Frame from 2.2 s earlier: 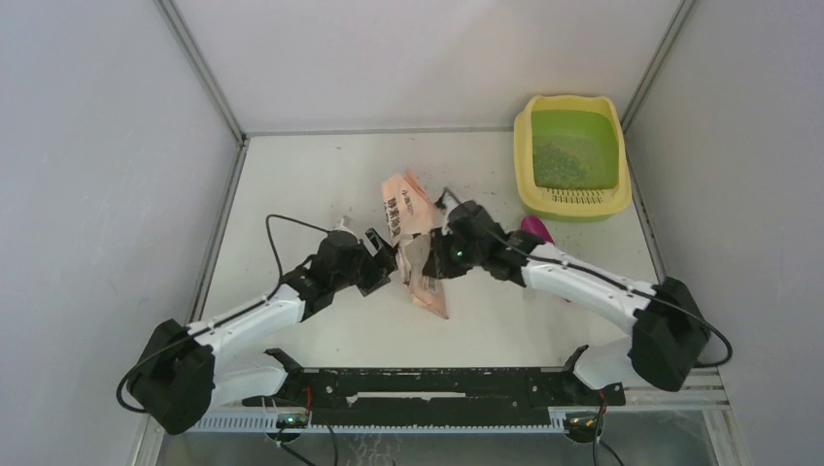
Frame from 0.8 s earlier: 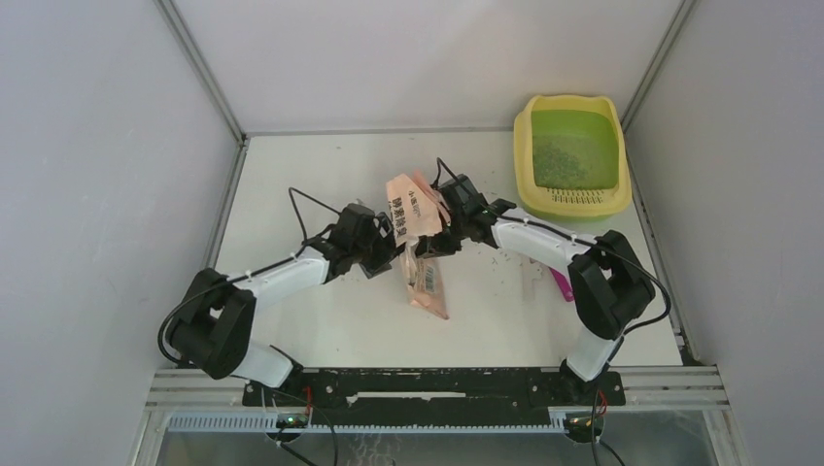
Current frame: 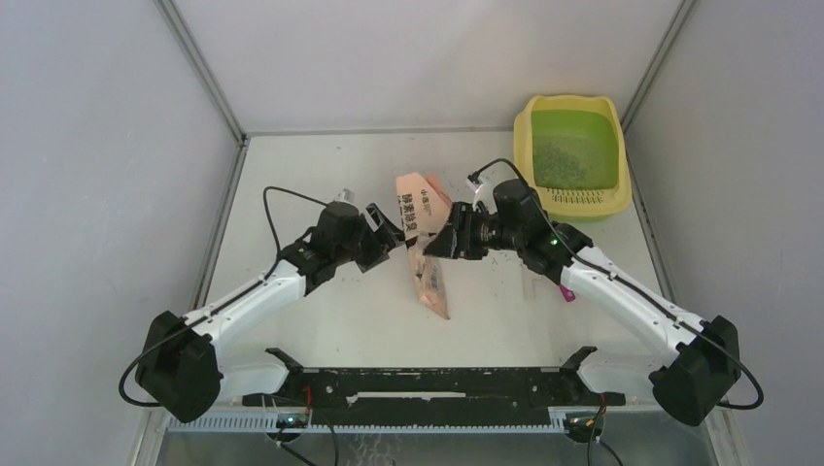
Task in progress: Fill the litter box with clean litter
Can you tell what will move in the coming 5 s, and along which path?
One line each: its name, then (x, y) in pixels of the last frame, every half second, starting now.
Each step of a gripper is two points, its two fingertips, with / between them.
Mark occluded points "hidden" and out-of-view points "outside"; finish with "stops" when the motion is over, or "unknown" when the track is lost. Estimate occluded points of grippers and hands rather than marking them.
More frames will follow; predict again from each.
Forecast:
robot's right gripper: (424, 252)/(438, 253) (415, 256)/(426, 258) (410, 280)/(424, 279) (421, 273)/(431, 272) (423, 279)/(425, 279) (433, 289)/(435, 290) (429, 251)/(435, 250) (413, 268)/(424, 262) (419, 270)/(430, 265) (424, 273)/(429, 270) (421, 255)/(421, 255)

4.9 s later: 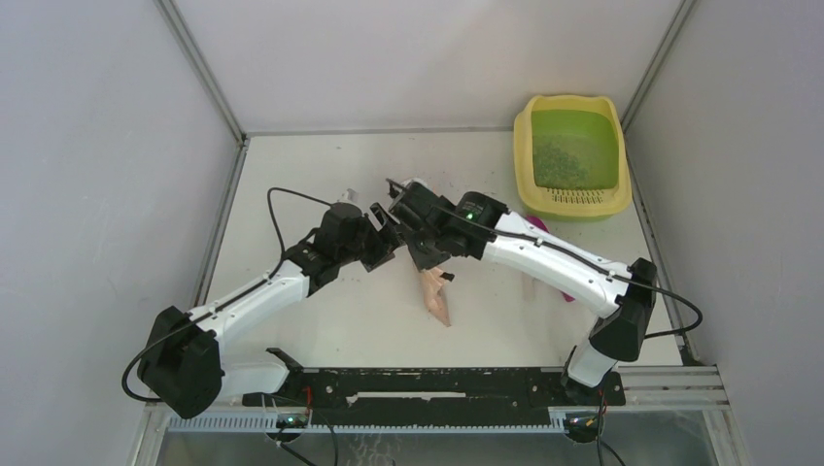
peach litter bag: (430, 254) (421, 257) (412, 260) (404, 263) (404, 263) (404, 263) (404, 263) (402, 263) stops
white bag clip: (528, 273) (528, 273) (528, 273) (528, 273) (528, 273) (528, 273) (528, 273) (526, 272) (526, 267) (504, 252) (447, 235)
robot's left gripper: (395, 253)/(414, 236) (388, 265)/(408, 248) (376, 292)/(396, 275) (374, 295)/(393, 279) (374, 295)/(394, 279) (374, 296)/(394, 279) (373, 298)/(394, 280) (372, 299)/(393, 281) (371, 297)/(391, 280) (365, 288)/(383, 271) (356, 282)/(371, 265)
robot's right gripper: (422, 260)/(422, 260) (414, 256)/(414, 256) (399, 276)/(400, 275) (395, 273)/(407, 264) (516, 264)/(528, 266) (529, 267)/(540, 271) (536, 265)/(547, 270) (532, 271)/(543, 275) (532, 270)/(532, 270) (520, 259)/(520, 259) (446, 225)/(446, 225)

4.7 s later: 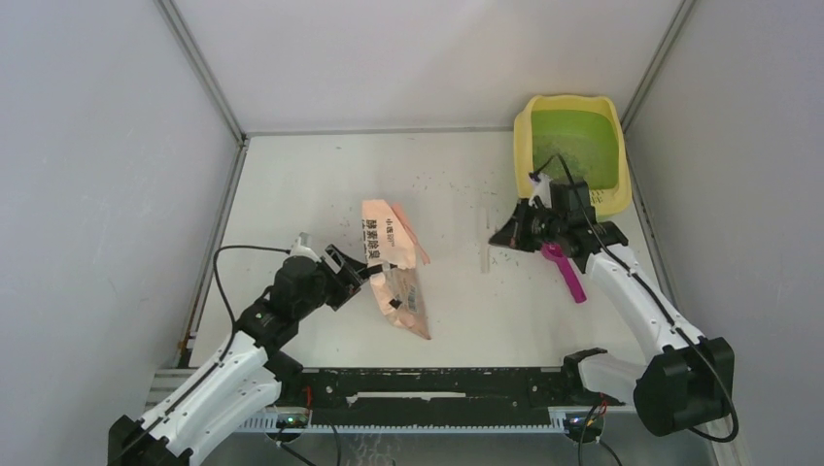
white bag clip: (484, 241) (411, 229) (403, 237) (396, 245) (384, 262) (380, 265) stops
robot's left gripper: (359, 285)/(375, 268) (357, 273)/(368, 259) (367, 260)/(374, 249) (368, 255)/(373, 245) stops
robot's right gripper: (491, 242)/(491, 242) (423, 227)/(423, 227) (420, 230)/(420, 230) (407, 244)/(407, 244) (390, 260)/(390, 260) stops

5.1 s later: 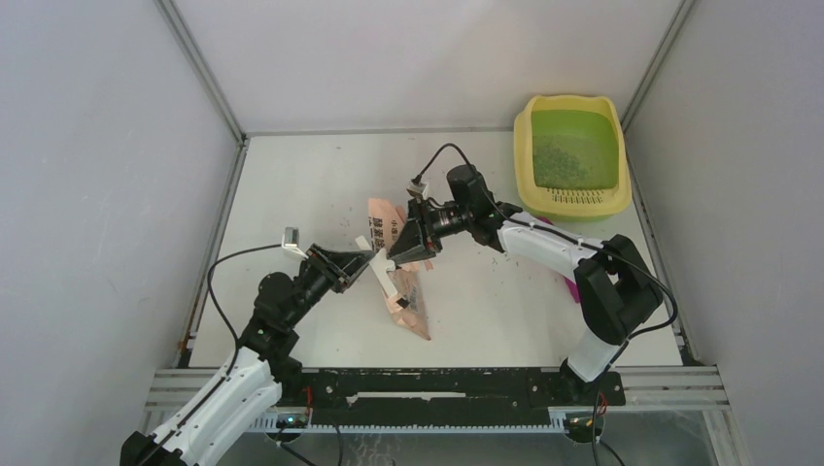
peach litter bag: (400, 265) (400, 265) (399, 265) (398, 266) (395, 268) (394, 269) (396, 268) (369, 297) stops
white bag clip: (379, 266) (379, 266) (379, 265) (380, 264) (382, 259) (383, 257) (381, 255) (393, 244) (386, 246) (383, 246) (380, 249)
robot's right gripper: (388, 256)/(393, 261) (387, 256)/(393, 262) (385, 262)/(390, 266) (385, 261)/(388, 263) (391, 256)/(394, 258) (392, 254)/(395, 255) (391, 250)/(394, 252) (404, 241)/(406, 243) (396, 242)/(399, 245) (392, 243)/(394, 245) (387, 248)/(390, 250)

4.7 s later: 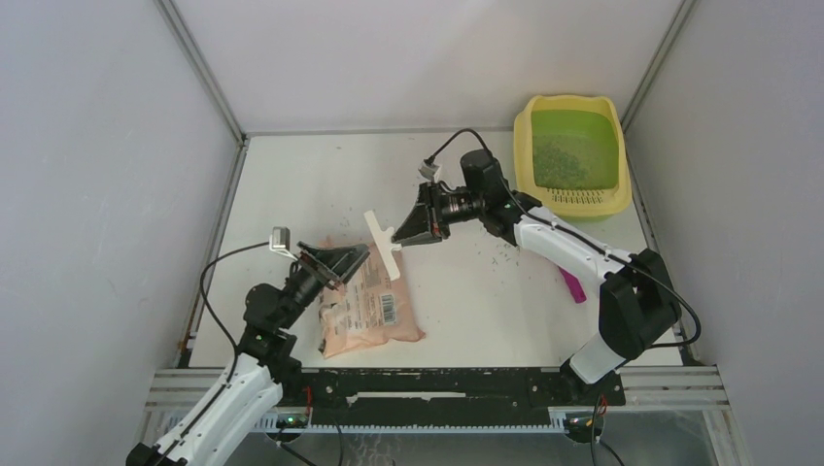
white bag clip: (384, 245) (377, 254) (376, 257) (381, 259) (386, 256) (391, 249) (400, 248) (402, 251) (408, 248) stops
robot's left gripper: (367, 250)/(366, 244) (370, 244)/(371, 241) (370, 240)/(370, 240) (379, 240)/(379, 240) (382, 244)/(378, 238) (363, 240)/(363, 234) (318, 277)/(320, 273) (300, 294)/(301, 292) (308, 296)/(308, 296) (315, 291)/(315, 291) (323, 293)/(323, 293)
robot's right gripper: (393, 241)/(395, 243) (384, 255)/(386, 257) (383, 255)/(386, 256) (383, 252)/(389, 257) (391, 255)/(391, 255) (400, 245)/(400, 245) (409, 246)/(409, 246) (411, 249)/(411, 249) (420, 244)/(420, 244) stops

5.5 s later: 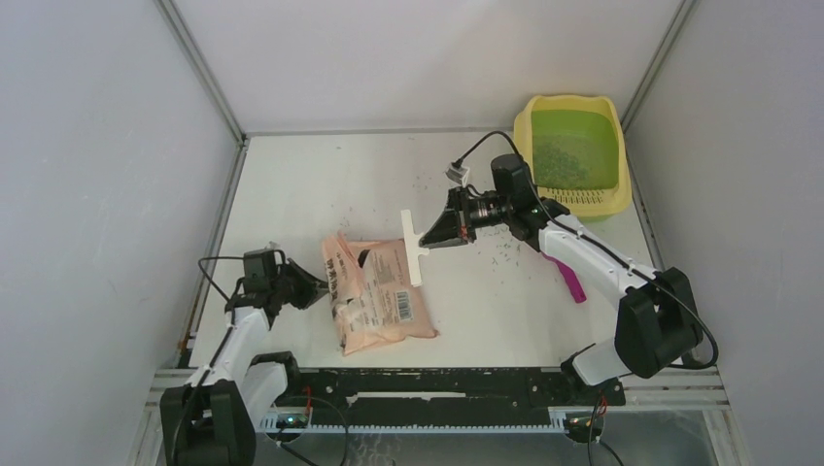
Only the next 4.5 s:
peach litter bag: (377, 293) (388, 282) (399, 272) (412, 265) (422, 261) (429, 260) (432, 260) (434, 262) stops
white bag clip: (413, 247) (401, 247) (394, 247) (400, 254) (410, 256) (419, 256) (425, 259) (431, 262) (439, 265) (448, 265)
robot's left gripper: (331, 286)/(331, 286) (343, 265)/(343, 265) (369, 257)/(370, 257) (388, 241)/(389, 241) (403, 241)/(404, 241) (409, 240)/(409, 239) (414, 235)/(414, 234) (415, 233)/(415, 233) stops
robot's right gripper: (421, 246)/(421, 246) (410, 240)/(410, 240) (406, 248)/(406, 248) (399, 247)/(399, 247) (413, 253)/(413, 253) (422, 253)/(422, 253) (426, 252)/(426, 252) (435, 257)/(435, 257) (443, 262)/(443, 262) (454, 260)/(454, 260)

